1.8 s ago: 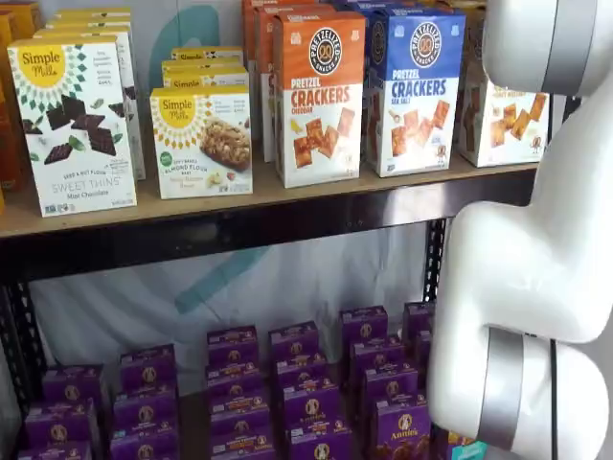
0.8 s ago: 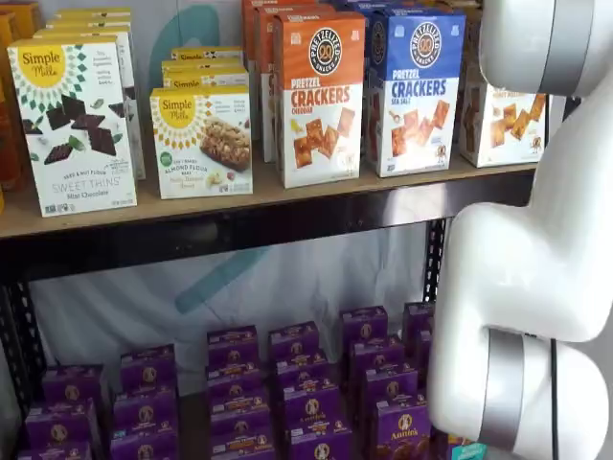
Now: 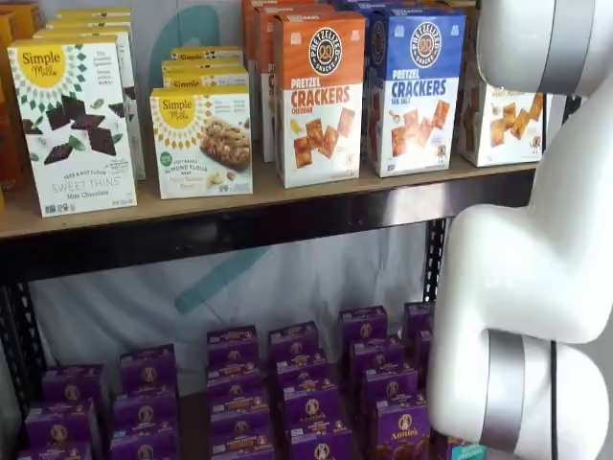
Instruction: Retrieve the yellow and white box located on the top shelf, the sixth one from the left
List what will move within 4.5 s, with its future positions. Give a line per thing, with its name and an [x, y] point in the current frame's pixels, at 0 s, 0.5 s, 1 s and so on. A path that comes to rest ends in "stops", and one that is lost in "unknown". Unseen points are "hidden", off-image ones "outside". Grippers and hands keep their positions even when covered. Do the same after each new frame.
yellow and white pretzel cracker box: [509, 87] [509, 87] [509, 87] [509, 87] [511, 88] [511, 88] [517, 90] [523, 91] [531, 99] [537, 109]

